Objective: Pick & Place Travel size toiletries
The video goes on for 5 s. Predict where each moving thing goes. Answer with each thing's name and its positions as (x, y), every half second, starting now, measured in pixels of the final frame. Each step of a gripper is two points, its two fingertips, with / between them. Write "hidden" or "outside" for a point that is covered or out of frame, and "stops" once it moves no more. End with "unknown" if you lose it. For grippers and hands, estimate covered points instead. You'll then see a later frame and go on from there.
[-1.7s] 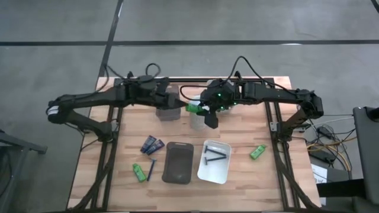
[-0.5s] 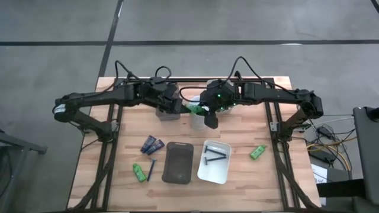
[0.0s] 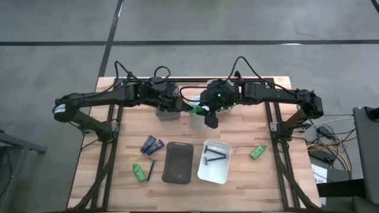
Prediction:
green bottle: (197, 109) (196, 109) (195, 109) (187, 106) (179, 91) (182, 91) (184, 91) (186, 99) (189, 107) (191, 115) (192, 120)
robot's left gripper: (186, 106)/(191, 106) (190, 106)/(193, 106) (190, 106)/(193, 106) (183, 104)/(185, 105) (174, 87)/(175, 90) (177, 85)/(177, 90) (179, 86)/(179, 91) (179, 87)/(179, 92) (181, 93)/(180, 97) (184, 104)/(183, 110) (194, 118)/(193, 123)
robot's right gripper: (198, 114)/(199, 107) (197, 113)/(197, 107) (197, 113)/(197, 106) (199, 114)/(201, 102) (200, 106)/(198, 93) (190, 96)/(189, 85) (190, 95)/(188, 86) (189, 94)/(188, 89) (190, 99)/(189, 96) (196, 115)/(195, 112) (199, 124)/(197, 122)

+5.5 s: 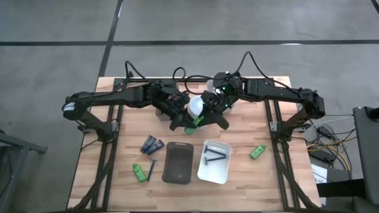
green bottle: (194, 125) (193, 125) (191, 114) (190, 106) (190, 101) (191, 109) (192, 115) (192, 117) (192, 118) (192, 120) (185, 131)
robot's left gripper: (195, 121)/(195, 124) (194, 120)/(193, 123) (188, 109)/(188, 112) (181, 96)/(181, 98) (187, 97)/(186, 99) (188, 105)/(188, 109) (184, 106)/(185, 112) (192, 111)/(192, 116) (194, 113)/(194, 117) (194, 114)/(194, 117) (188, 129)/(186, 134)
robot's right gripper: (199, 126)/(197, 123) (199, 127)/(197, 122) (198, 125)/(195, 117) (189, 115)/(186, 108) (187, 112)/(185, 107) (189, 118)/(188, 116) (193, 127)/(192, 125) (194, 129)/(193, 127) (194, 129)/(193, 127) (195, 131)/(194, 128) (204, 131)/(201, 125)

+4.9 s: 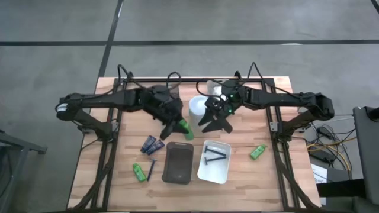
green bottle: (186, 129) (182, 140) (181, 150) (180, 155) (179, 155) stops
robot's left gripper: (188, 126)/(187, 130) (185, 136)/(183, 141) (186, 149)/(184, 154) (184, 159)/(182, 163) (183, 156)/(183, 161) (184, 152)/(183, 157) (182, 150)/(181, 155) (184, 147)/(183, 155) (182, 147)/(181, 156) (172, 137)/(172, 147) (149, 137)/(152, 146)
robot's right gripper: (202, 132)/(199, 126) (212, 126)/(209, 119) (216, 125)/(214, 117) (216, 124)/(214, 119) (216, 123)/(214, 118) (214, 122)/(213, 116) (214, 123)/(213, 116) (214, 123)/(213, 116) (214, 123)/(213, 117) (215, 125)/(214, 118) (222, 134)/(221, 127)

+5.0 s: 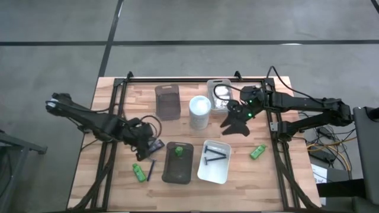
green bottle: (258, 151) (258, 151) (258, 151) (258, 151) (258, 151) (258, 151) (258, 151) (256, 152) (246, 151) (239, 147) (228, 144)
robot's left gripper: (149, 137)/(152, 146) (164, 136)/(166, 143) (163, 127)/(161, 133) (160, 137)/(156, 142) (159, 134)/(156, 142) (159, 134)/(156, 142) (158, 134)/(156, 142) (159, 132)/(156, 141) (159, 132)/(156, 141) (159, 130)/(157, 139) (166, 128)/(165, 137)
robot's right gripper: (222, 134)/(221, 127) (239, 137)/(241, 132) (250, 142)/(256, 140) (256, 148)/(266, 150) (257, 148)/(268, 151) (253, 149)/(264, 152) (249, 152)/(260, 155) (252, 153)/(257, 154) (241, 152)/(246, 153) (234, 150)/(238, 151) (228, 147)/(230, 146)

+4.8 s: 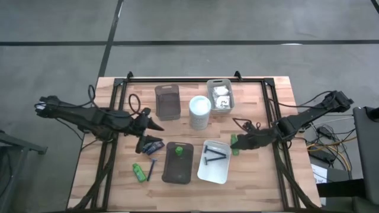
green bottle: (235, 144) (218, 145) (202, 145) (188, 144) (184, 143) (183, 145) (180, 148) (178, 151) (175, 154) (173, 158) (172, 160)
robot's left gripper: (163, 128)/(162, 137) (168, 126)/(167, 136) (174, 124)/(173, 135) (179, 129)/(176, 140) (183, 134)/(180, 144) (182, 136)/(180, 142) (179, 138)/(177, 144) (178, 145)/(177, 151) (173, 151)/(173, 156) (175, 153)/(174, 158) (174, 155)/(174, 160)
robot's right gripper: (231, 147)/(234, 147) (219, 151)/(220, 149) (200, 153)/(199, 149) (190, 149)/(188, 146) (187, 147)/(184, 145) (187, 147)/(184, 145) (198, 141)/(195, 134) (218, 128)/(218, 118) (234, 120)/(235, 113) (235, 123)/(237, 116) (235, 124)/(237, 116)

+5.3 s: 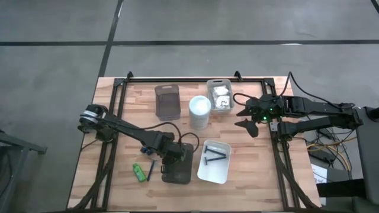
robot's left gripper: (174, 154)/(174, 160) (174, 152)/(174, 161) (167, 147)/(166, 156) (146, 156)/(147, 163) (137, 176)/(144, 176) (138, 175)/(145, 175) (142, 174)/(144, 181) (141, 167)/(135, 174) (142, 167)/(136, 174) (145, 169)/(139, 175) (145, 170)/(140, 176)

